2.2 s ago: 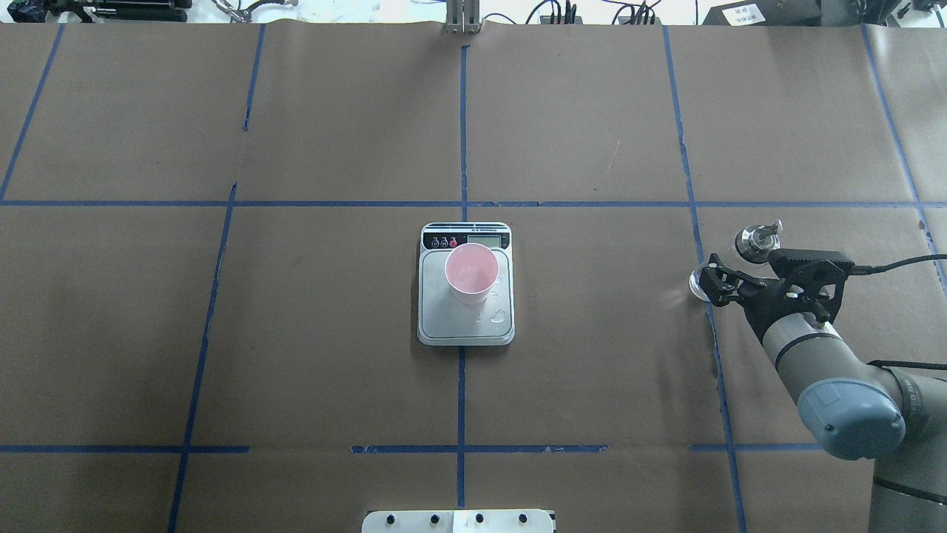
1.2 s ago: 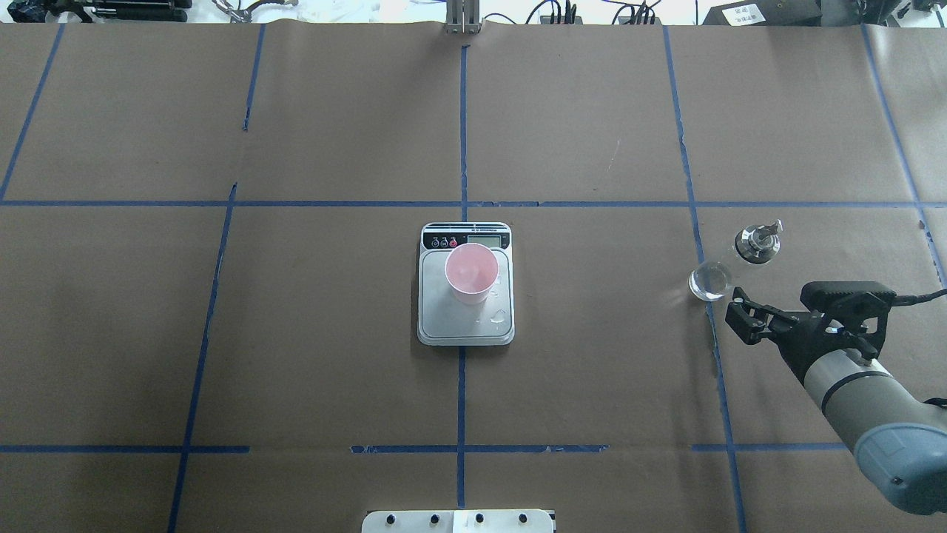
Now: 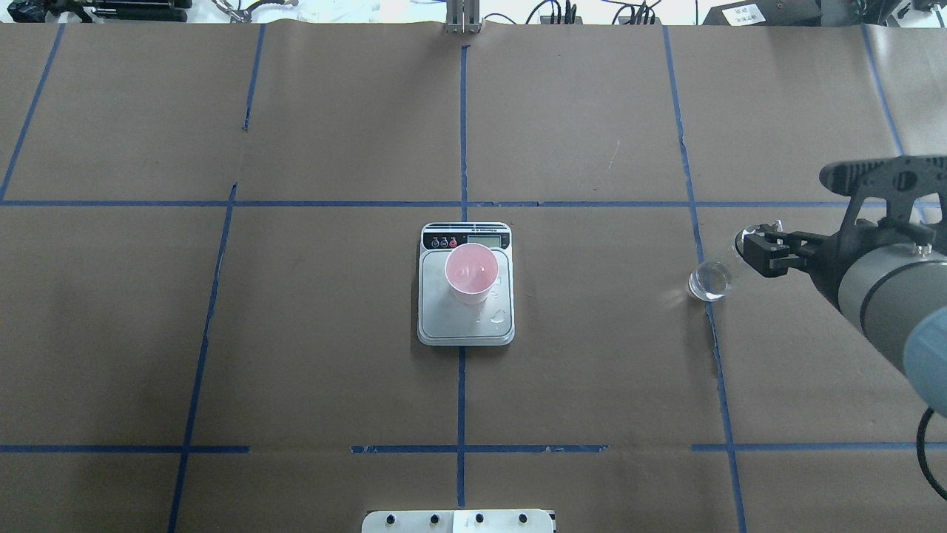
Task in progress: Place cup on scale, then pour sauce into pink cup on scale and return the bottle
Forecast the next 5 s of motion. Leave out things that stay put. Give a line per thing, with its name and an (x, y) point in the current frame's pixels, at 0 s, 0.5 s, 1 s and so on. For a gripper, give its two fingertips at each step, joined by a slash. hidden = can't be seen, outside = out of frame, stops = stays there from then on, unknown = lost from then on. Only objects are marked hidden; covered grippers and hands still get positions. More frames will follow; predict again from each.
robot's right gripper: (765, 235)/(854, 229) (796, 168)/(890, 151) (863, 104)/outside outside outside outside outside outside outside outside outside

